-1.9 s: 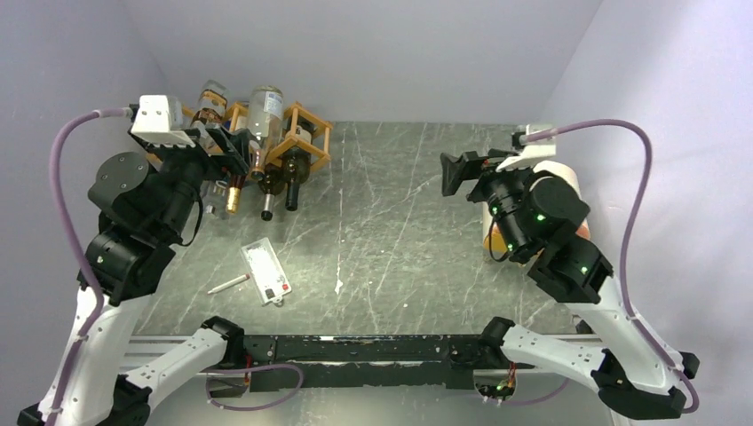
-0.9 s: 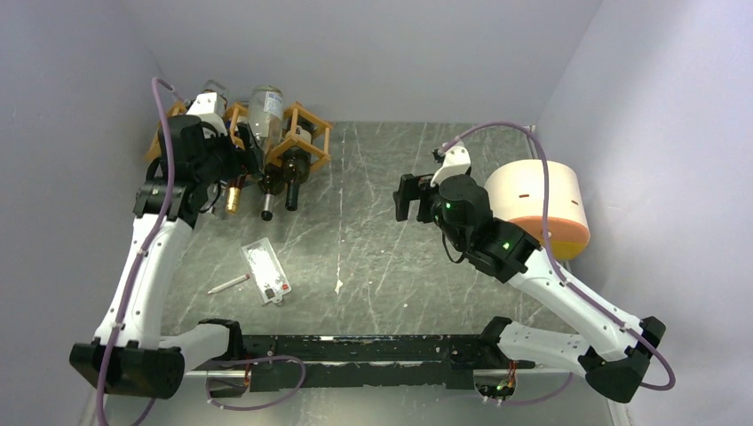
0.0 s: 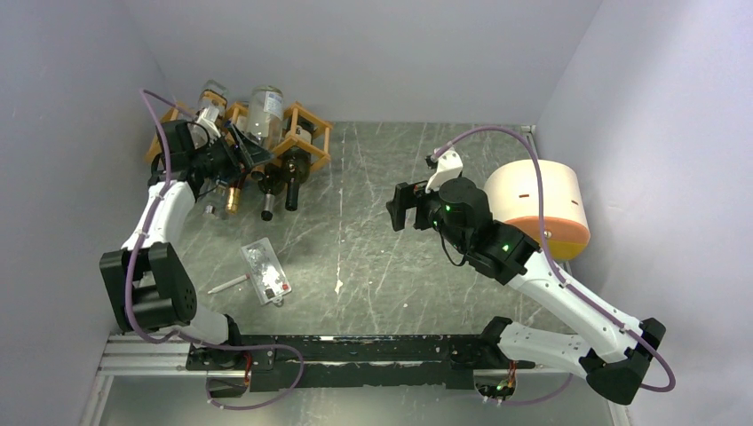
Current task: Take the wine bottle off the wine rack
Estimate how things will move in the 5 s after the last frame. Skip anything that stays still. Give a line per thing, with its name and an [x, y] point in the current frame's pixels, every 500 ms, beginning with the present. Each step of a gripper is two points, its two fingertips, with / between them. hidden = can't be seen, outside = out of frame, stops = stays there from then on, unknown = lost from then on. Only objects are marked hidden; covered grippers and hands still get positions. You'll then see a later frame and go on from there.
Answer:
clear round glass bottle: [264, 126] [264, 126] [264, 126] [264, 126] [263, 126] [261, 125] [261, 124] [260, 122] [257, 119] [255, 110] [284, 116]
robot's left gripper: [261, 166]/[275, 156] [268, 168]/[277, 159] [271, 165]/[277, 158] [272, 165]/[275, 160] [271, 166]/[272, 160] [271, 166]/[269, 160] [270, 165]/[268, 158] [268, 161]/[265, 154] [267, 160]/[264, 152] [263, 149]/[260, 141] [294, 157]/[292, 149]
robot's right gripper: [388, 203]/[425, 193] [388, 204]/[425, 195] [387, 205]/[423, 196] [386, 206]/[422, 197] [385, 207]/[421, 198] [383, 208]/[419, 199] [381, 210]/[417, 200] [380, 211]/[415, 201] [379, 211]/[414, 202] [376, 211]/[412, 202] [372, 210]/[408, 201]

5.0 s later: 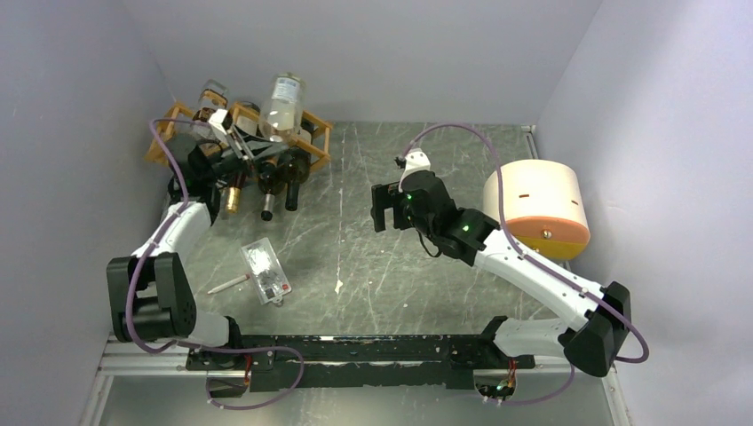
clear round glass bottle: [280, 114] [352, 152] [369, 213] [365, 234] [360, 243] [356, 244] [354, 240] [363, 233] [382, 213] [410, 181] [411, 165]
robot's left gripper: [291, 156]/[289, 148] [334, 186]/[335, 179] [347, 232]/[352, 226] [340, 246]/[347, 241] [334, 250]/[342, 247] [331, 253]/[341, 249] [339, 236]/[353, 232] [338, 205]/[354, 204] [288, 121]/[317, 126] [247, 130]/[284, 136] [247, 133]/[283, 139]
robot's right gripper: [373, 211]/[408, 201] [369, 198]/[405, 190] [367, 233]/[399, 221] [343, 260]/[363, 230] [335, 255]/[345, 220] [329, 251]/[337, 221] [328, 243]/[338, 216] [346, 220]/[357, 205] [387, 185]/[402, 180] [419, 140]/[430, 139] [408, 120]/[418, 119]

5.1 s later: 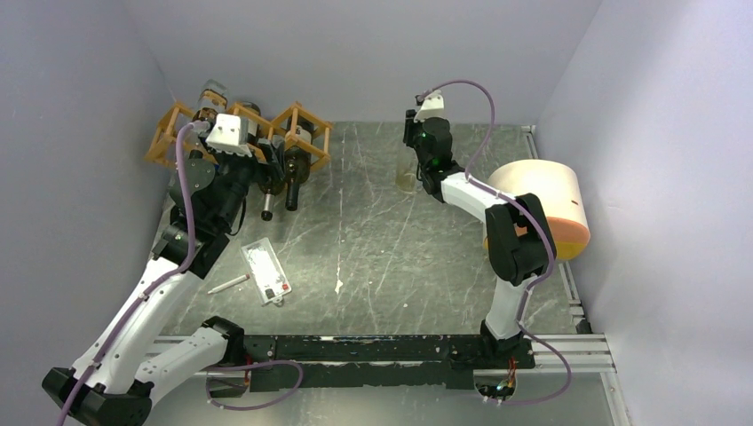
robot's left gripper: [246, 134]/[282, 140] [246, 134]/[281, 139] [246, 134]/[281, 139] [251, 135]/[287, 142] [257, 142]/[295, 147] [197, 162]/[238, 156] [183, 190]/[223, 183] [170, 177]/[209, 167] [178, 161]/[213, 156] [185, 166]/[210, 164] [184, 168]/[207, 165]
robot's right gripper: [408, 119]/[418, 118] [395, 126]/[428, 121] [418, 110]/[456, 108] [421, 164]/[455, 162] [418, 182]/[450, 178] [400, 207]/[427, 199] [392, 211]/[421, 200] stops

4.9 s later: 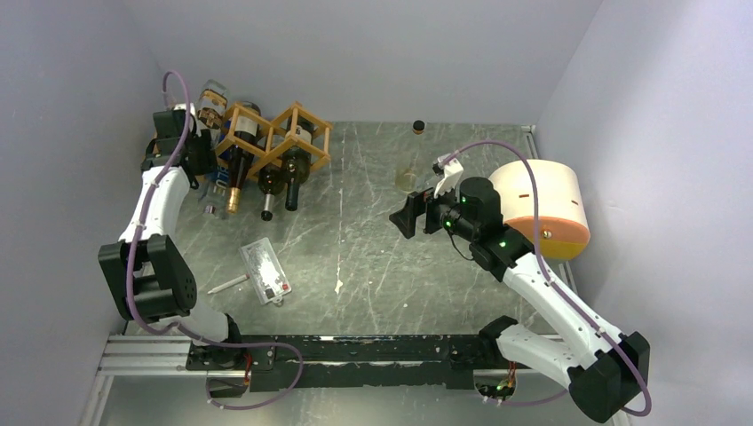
clear bottle with black and gold label: [206, 121] [206, 121] [206, 121] [202, 123] [204, 121] [220, 117] [246, 117] [278, 128] [319, 159] [330, 193] [340, 227]
robot's left gripper: [184, 168]/[209, 165] [188, 161]/[211, 157] [200, 157]/[210, 155] [200, 155]/[208, 150] [210, 159]/[214, 153] [221, 152]/[221, 145] [227, 151]/[226, 145] [251, 155]/[250, 150] [299, 193]/[300, 188] [319, 231]/[322, 226] [313, 246]/[319, 243]
robot's right gripper: [390, 216]/[418, 203] [390, 217]/[418, 203] [390, 218]/[418, 205] [389, 214]/[418, 202] [388, 215]/[415, 204] [388, 215]/[415, 205] [385, 217]/[413, 207] [367, 225]/[394, 214] [361, 222]/[387, 213] [350, 239]/[375, 231] [343, 254]/[364, 229]

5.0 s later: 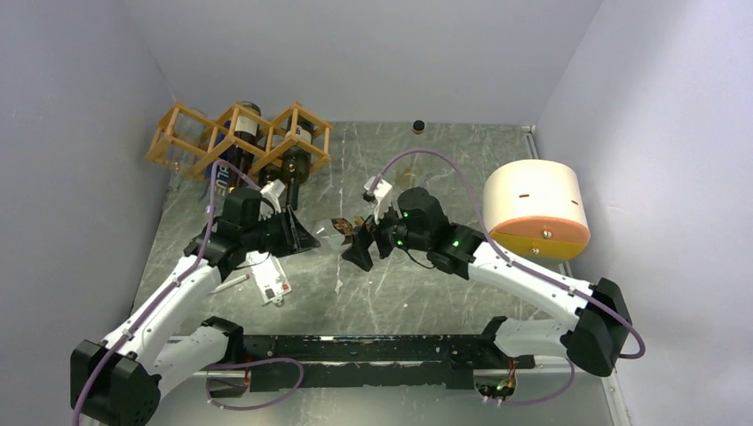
clear bottle with black and gold label: [341, 229] [340, 236] [338, 239] [340, 241] [357, 236] [402, 204] [421, 182] [423, 174] [424, 175] [424, 177] [425, 181]
robot's left gripper: [312, 246]/[319, 243] [306, 246]/[314, 247] [303, 245]/[312, 246] [300, 237]/[316, 241] [278, 170]/[309, 181] [245, 141]/[282, 151] [231, 151]/[270, 160] stops
robot's right gripper: [343, 254]/[363, 229] [326, 253]/[333, 216] [317, 258]/[317, 222] [313, 254]/[313, 227] [334, 244]/[346, 221] [398, 186]/[424, 183] [413, 169]/[438, 170] [416, 160]/[441, 161] [416, 164]/[440, 165] [411, 162]/[444, 163] [417, 167]/[452, 168]

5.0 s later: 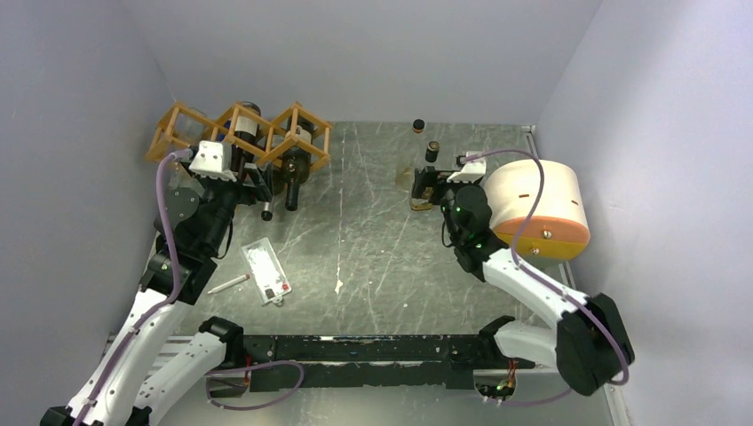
dark green wine bottle: [298, 159] [298, 159] [298, 159] [298, 159] [298, 159] [296, 162] [292, 177] [286, 194] [292, 205] [318, 227] [335, 244]
robot's left gripper: [230, 155]/[269, 160] [247, 160]/[285, 166] [278, 180]/[309, 182] [285, 191]/[309, 191] [290, 191]/[304, 191] [288, 199]/[298, 199] [287, 216]/[297, 215] [281, 235]/[291, 233] [287, 246]/[295, 244] [304, 261]/[313, 262] [318, 286]/[326, 288]
robot's right gripper: [417, 169]/[452, 170] [417, 205]/[450, 201] [423, 216]/[455, 211] [419, 222]/[450, 216] [421, 222]/[452, 215] [420, 223]/[451, 216] [420, 223]/[451, 216] [417, 225]/[447, 218] [413, 228]/[443, 219] [385, 231]/[412, 218] [334, 289]/[339, 248]

